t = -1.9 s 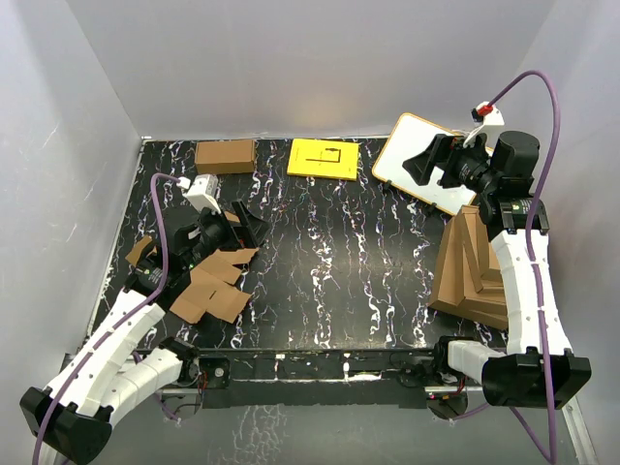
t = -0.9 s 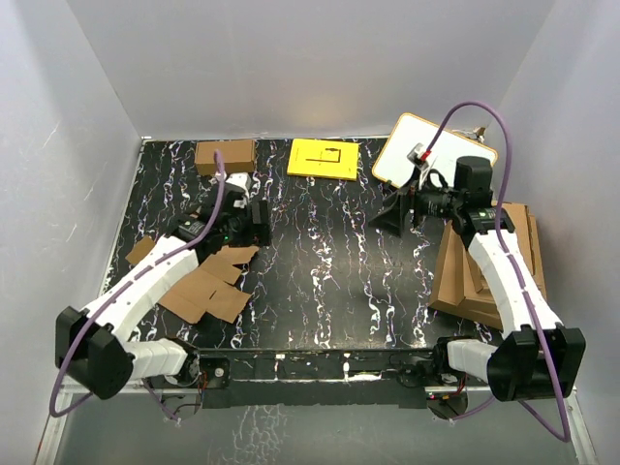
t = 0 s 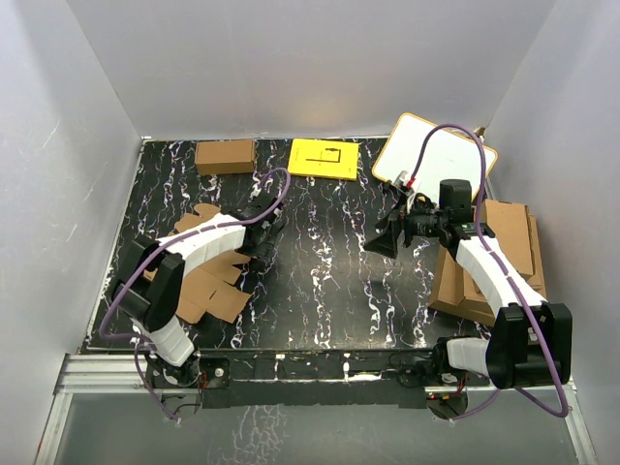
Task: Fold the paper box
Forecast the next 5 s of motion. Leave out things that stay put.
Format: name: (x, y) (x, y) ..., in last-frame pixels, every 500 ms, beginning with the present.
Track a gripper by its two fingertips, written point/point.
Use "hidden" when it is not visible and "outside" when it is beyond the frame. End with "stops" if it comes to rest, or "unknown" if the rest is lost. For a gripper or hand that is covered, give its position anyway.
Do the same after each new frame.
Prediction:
brown cardboard box blank: (198, 264) (198, 264) (197, 264) (196, 263) (195, 263) (193, 263) (191, 263) (191, 263) (191, 263) (223, 255) (275, 257)
robot's left gripper: (230, 248)/(256, 256) (235, 247)/(252, 254) (236, 250)/(250, 256) (238, 249)/(249, 254) (237, 248)/(250, 253) (244, 251)/(246, 252) (265, 230)/(267, 231) (234, 247)/(253, 256) (235, 249)/(242, 253) (257, 235)/(259, 236) (304, 222)/(306, 222)
robot's right gripper: (363, 244)/(374, 225) (363, 247)/(374, 227) (363, 247)/(374, 227) (363, 247)/(373, 227) (363, 247)/(373, 227) (363, 248)/(373, 227) (363, 248)/(371, 228) (362, 248)/(370, 228) (362, 248)/(370, 227) (360, 251)/(367, 232) (349, 255)/(355, 240)

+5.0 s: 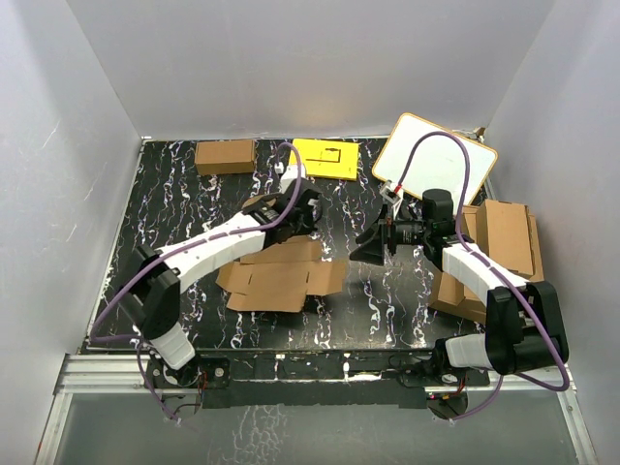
brown cardboard box blank: (279, 257) (283, 250) (289, 241) (290, 245) stops
robot's left gripper: (306, 223)/(307, 222) (310, 217)/(311, 217) (311, 208)/(313, 208) (280, 220)/(314, 221) (233, 231)/(253, 221) (224, 240)/(238, 225) (240, 231)/(244, 217) (248, 226)/(246, 215) (253, 222)/(252, 218) (251, 219)/(251, 217) (250, 217)/(250, 217)
robot's right gripper: (349, 255)/(355, 240) (345, 245)/(358, 236) (343, 252)/(347, 250) (351, 246)/(351, 245) (353, 250)/(353, 249) (353, 250)/(353, 249) (352, 251)/(352, 250) (352, 250)/(352, 250) (353, 251)/(353, 250) (356, 246)/(357, 246) (356, 247)/(357, 246)

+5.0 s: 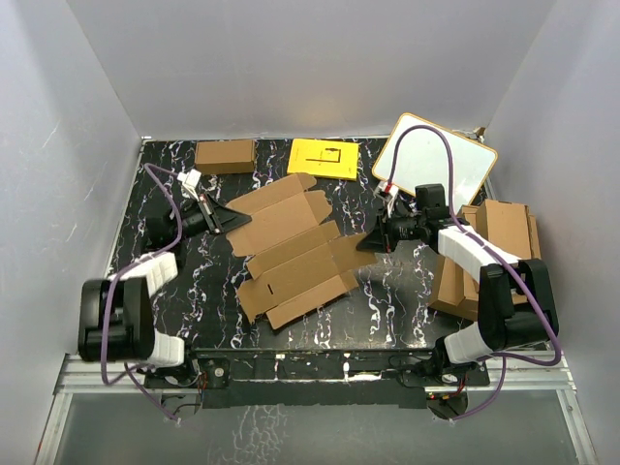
brown cardboard box blank: (293, 249) (285, 235) (287, 237) (297, 254) (310, 267) (315, 271) (317, 276) stops
robot's left gripper: (250, 217)/(251, 216) (249, 213)/(250, 214) (254, 220)/(256, 220) (262, 232)/(263, 233) (260, 240)/(270, 243) (264, 244)/(277, 248) (251, 248)/(266, 249) (235, 272)/(254, 261) (238, 291)/(253, 273) (247, 285)/(253, 278) (253, 282)/(254, 281)
robot's right gripper: (356, 246)/(357, 245) (356, 237)/(360, 231) (352, 260)/(356, 244) (351, 258)/(355, 240) (345, 264)/(351, 251) (345, 265)/(351, 252) (345, 267)/(351, 255) (346, 264)/(351, 255) (345, 267)/(350, 258) stops

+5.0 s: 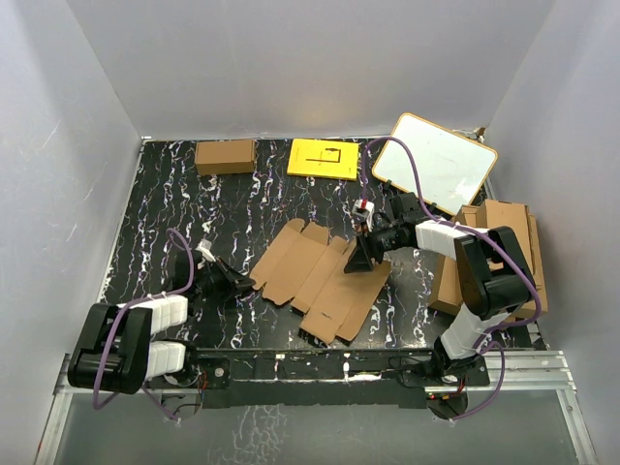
brown cardboard box blank: (321, 278) (318, 265) (314, 245) (323, 252) (320, 253) (310, 258) (313, 259) (314, 261) (312, 262) (315, 266) (308, 259)
robot's left gripper: (254, 282)/(254, 281) (253, 258)/(254, 257) (260, 231)/(261, 232) (272, 231)/(274, 232) (272, 229)/(273, 230) (264, 221)/(279, 235) (268, 229)/(285, 246) (276, 225)/(285, 235) (284, 227)/(289, 233) (287, 231)/(288, 232) (268, 234)/(269, 236)
robot's right gripper: (343, 269)/(347, 261) (343, 254)/(345, 235) (326, 230)/(318, 194) (304, 231)/(295, 200) (301, 219)/(296, 205) (300, 213)/(299, 211) (302, 215)/(301, 214) (302, 218)/(301, 217) (302, 219)/(301, 217) (303, 224)/(300, 214) (346, 242)/(348, 211)

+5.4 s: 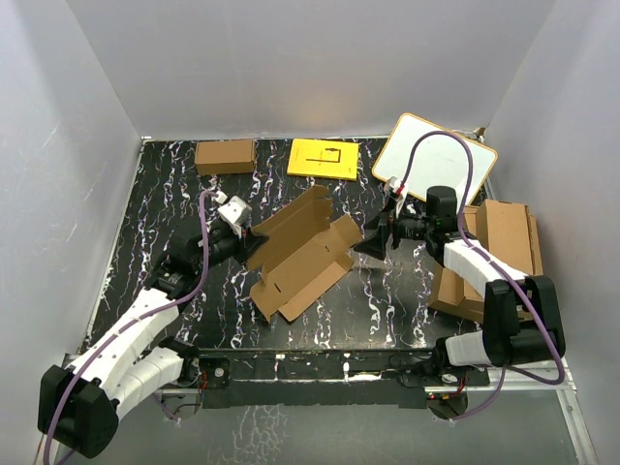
brown cardboard box blank: (301, 254) (302, 257) (305, 257) (307, 257) (307, 253) (303, 245) (296, 240) (298, 253) (299, 259) (299, 262) (300, 266)
robot's left gripper: (268, 235)/(269, 236) (271, 238)/(272, 239) (273, 239)/(274, 240) (273, 239)/(274, 240) (273, 239)/(274, 240) (275, 224)/(276, 225) (273, 225)/(274, 226) (274, 240)/(275, 241) (274, 246)/(275, 248) stops
robot's right gripper: (354, 246)/(364, 225) (357, 241)/(370, 223) (358, 243)/(370, 224) (357, 239)/(366, 224) (359, 234)/(360, 232) (356, 222)/(357, 221) (346, 219)/(347, 218) (347, 236)/(347, 233) (351, 250)/(351, 244) (352, 254)/(353, 247) (353, 258)/(354, 251)

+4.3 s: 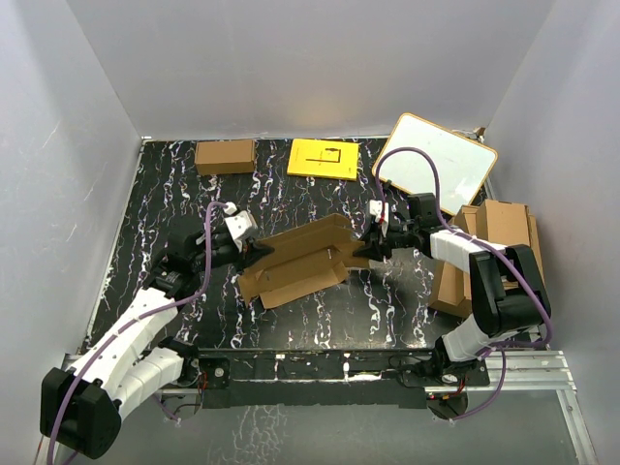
brown cardboard box blank: (299, 261) (299, 264) (301, 269) (303, 273) (302, 261) (301, 249) (302, 250) (303, 252) (304, 252) (303, 245) (305, 220)
robot's left gripper: (274, 247)/(275, 249) (274, 249)/(275, 251) (274, 250)/(275, 252) (274, 251)/(274, 253) (274, 235)/(275, 236) (277, 235)/(278, 236) (279, 244)/(279, 244) (279, 247)/(280, 248) (281, 249)/(282, 249) (276, 230)/(277, 230) (264, 214)/(265, 214)
robot's right gripper: (352, 253)/(352, 246) (353, 257)/(353, 250) (354, 258)/(355, 251) (356, 254)/(356, 253) (352, 225)/(352, 224) (350, 231)/(351, 230) (351, 244)/(352, 240) (354, 247)/(354, 243) (354, 257)/(355, 254) (357, 239)/(363, 217) (338, 229)/(341, 218)

